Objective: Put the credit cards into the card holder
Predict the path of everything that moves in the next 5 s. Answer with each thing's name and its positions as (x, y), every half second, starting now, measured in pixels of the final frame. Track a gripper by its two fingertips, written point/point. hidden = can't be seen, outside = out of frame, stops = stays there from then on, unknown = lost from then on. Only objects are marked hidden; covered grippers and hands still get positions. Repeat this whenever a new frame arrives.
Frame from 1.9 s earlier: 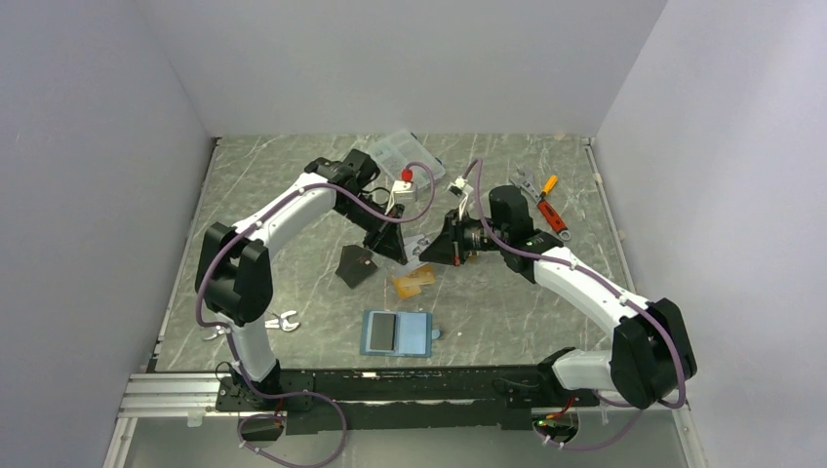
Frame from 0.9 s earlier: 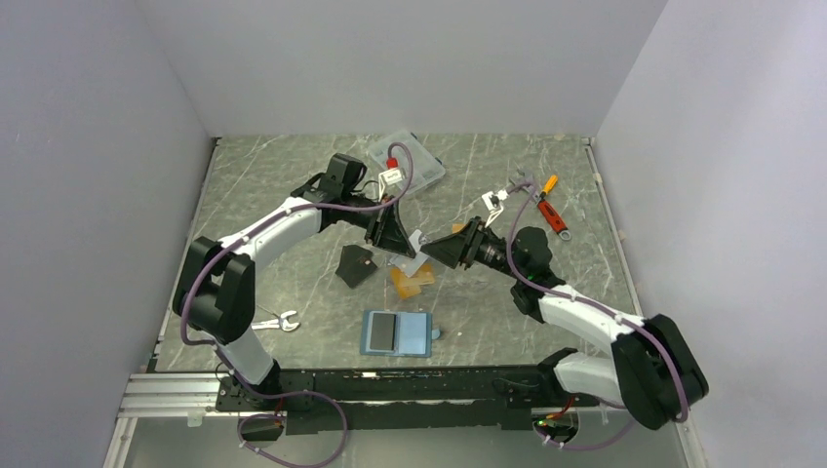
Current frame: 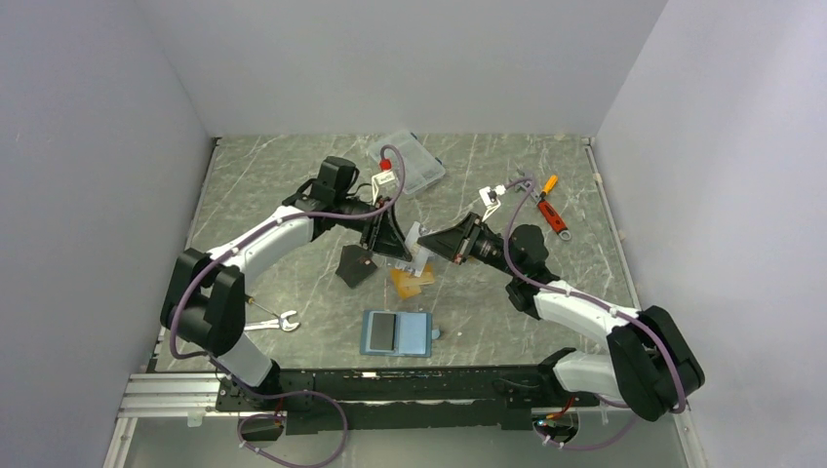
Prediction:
silver credit card: (415, 239) (416, 240) (424, 249) (432, 257) (441, 273) (444, 294) (439, 320) (438, 329) stops
robot's left gripper: (412, 255)/(411, 258) (405, 250)/(405, 251) (403, 249)/(403, 249) (399, 241)/(399, 241) (404, 244)/(404, 244) (401, 246)/(404, 246) (392, 235)/(399, 241) (369, 309)/(370, 317) (369, 318)/(370, 325) stops
robot's right gripper: (420, 238)/(420, 238) (424, 239)/(424, 239) (426, 242)/(427, 242) (434, 243)/(434, 243) (449, 267)/(449, 267) (453, 285)/(453, 285) (439, 318)/(440, 318) (441, 322)/(441, 322) stops

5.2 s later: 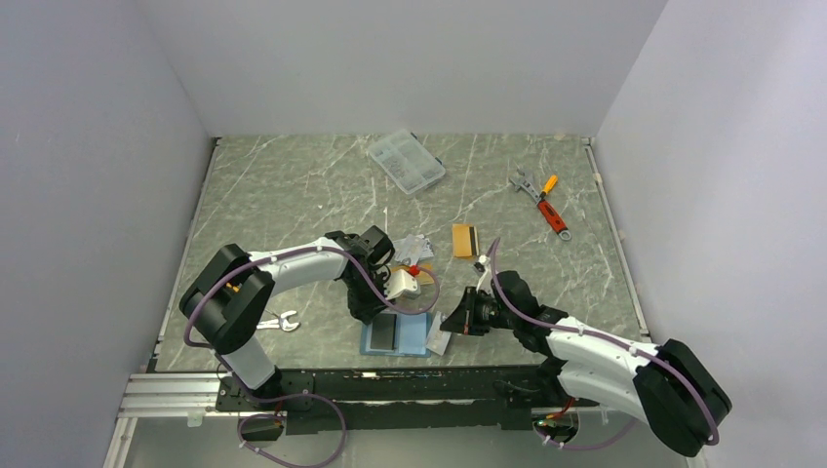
silver credit card: (439, 335) (436, 336) (437, 334) (435, 335) (431, 336) (426, 335) (421, 335) (419, 335) (422, 336) (427, 336) (429, 335)
robot's left gripper: (369, 318)/(370, 323) (369, 318)/(370, 323) (369, 318)/(369, 322) (369, 318)/(369, 322) (369, 318)/(369, 321) (376, 311)/(376, 314) (402, 309)/(402, 312) (409, 312)/(409, 315) (402, 311)/(402, 313) (394, 313)/(394, 315) (391, 314)/(391, 315)
robot's right gripper: (441, 326)/(442, 326) (437, 327)/(437, 327) (439, 324)/(439, 324) (439, 327)/(439, 327) (433, 327)/(434, 327) (429, 324)/(430, 324) (424, 325)/(424, 325) (423, 325)/(423, 325) (425, 326)/(426, 326) (429, 326)/(429, 326) (433, 325)/(433, 325)

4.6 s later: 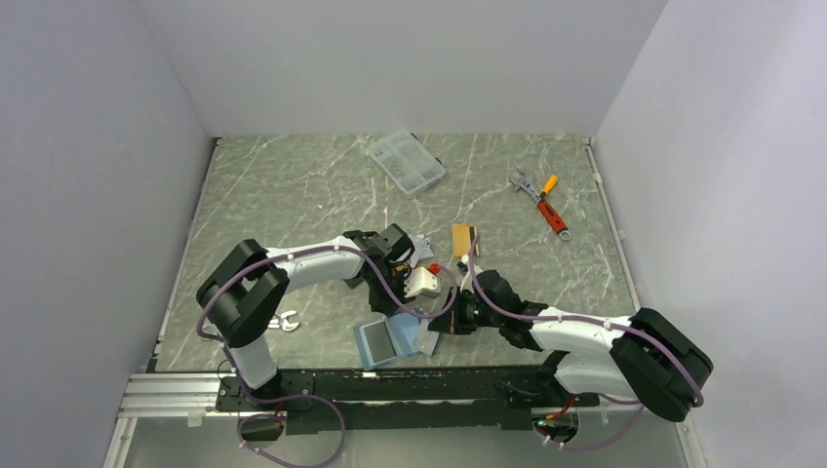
silver credit card: (428, 336) (430, 335) (426, 336) (422, 336) (421, 335) (421, 333) (420, 332) (409, 332) (405, 335) stops
robot's left gripper: (392, 314)/(392, 316) (391, 314)/(391, 315) (391, 314)/(391, 315) (390, 313)/(390, 314) (387, 316)/(387, 316) (384, 317)/(384, 317) (364, 316)/(364, 316) (349, 339)/(349, 339) (358, 337)/(358, 337) (363, 334)/(363, 334) (369, 327)/(369, 327)
robot's right gripper: (430, 325)/(430, 325) (433, 324)/(433, 324) (429, 326)/(429, 326) (424, 327)/(424, 327) (426, 324)/(426, 324) (431, 321)/(431, 321) (421, 322)/(421, 322) (411, 327)/(411, 327) (406, 329)/(407, 329) stops

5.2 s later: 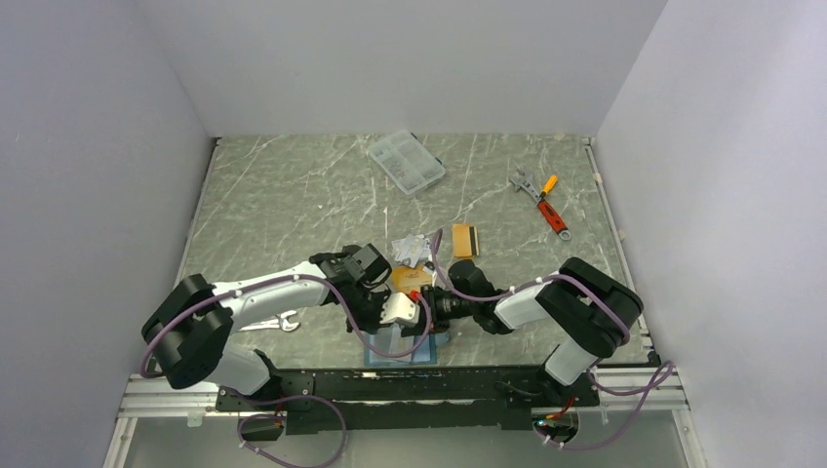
robot's left gripper: (375, 333)/(375, 333) (380, 339)/(380, 339) (380, 339)/(380, 339) (380, 339)/(380, 339) (380, 338)/(380, 338) (379, 338)/(379, 338) (379, 338)/(379, 338) (377, 338)/(377, 338) (383, 335)/(383, 335) (389, 345)/(389, 345) (390, 345)/(390, 345)

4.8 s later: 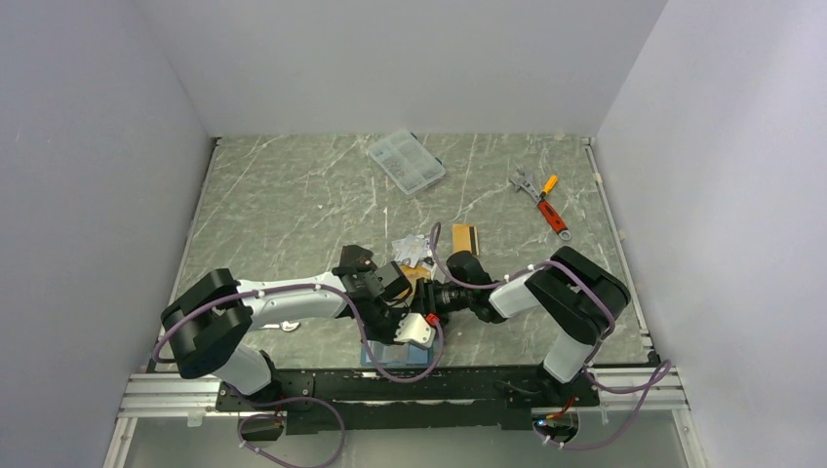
robot's left gripper: (390, 345)/(390, 345) (385, 346)/(385, 346) (375, 330)/(375, 330) (361, 337)/(361, 337) (362, 338)/(362, 338) (363, 338)/(363, 338) (366, 339)/(366, 339) (366, 323)/(366, 323) (374, 329)/(374, 329) (376, 339)/(376, 339) (376, 340)/(376, 340)
robot's right gripper: (399, 327)/(406, 330) (408, 331)/(416, 332) (414, 336)/(415, 336) (408, 336)/(408, 336) (401, 341)/(402, 341) (394, 344)/(394, 344) (399, 345)/(399, 345) (409, 318)/(428, 315) (440, 360)/(458, 364) (431, 359)/(446, 364) (427, 353)/(439, 357)

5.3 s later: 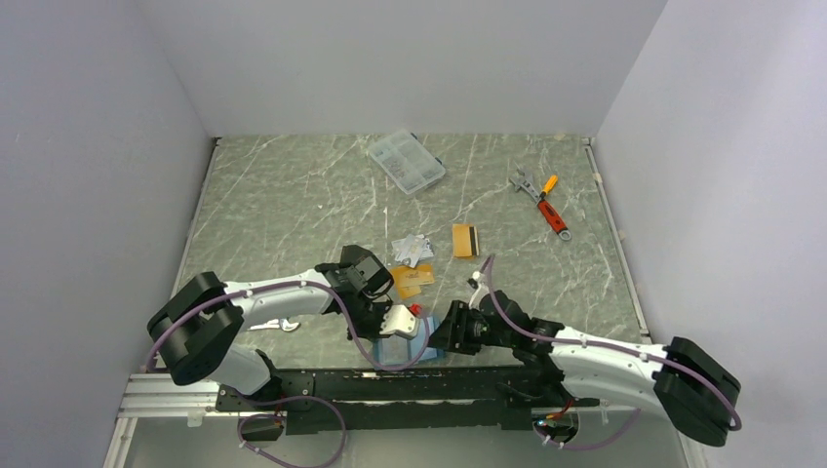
silver credit card: (394, 346) (392, 344) (389, 341) (393, 333) (403, 318) (391, 297) (381, 284) (376, 281) (370, 287) hidden hidden
blue card holder: (408, 343) (405, 339) (401, 336) (404, 327) (413, 311) (403, 291) (397, 277) (391, 275) (389, 290) (402, 319) (411, 339)
robot's left gripper: (376, 341)/(376, 341) (376, 342)/(376, 342) (376, 339)/(376, 339) (368, 259)/(370, 298) (330, 236)/(345, 272) (336, 249)/(356, 278) (366, 269)/(374, 294) (371, 280)/(365, 309) (372, 285)/(362, 314) (393, 312)/(388, 333) (404, 323)/(402, 338)
robot's right gripper: (425, 341)/(437, 344) (425, 341)/(438, 345) (420, 331)/(422, 331) (420, 323)/(421, 323) (428, 309)/(428, 309) (419, 294)/(419, 294) (415, 284)/(415, 283) (415, 275)/(415, 275) (404, 289)/(404, 289) (405, 323)/(406, 322) (424, 347)/(430, 348)

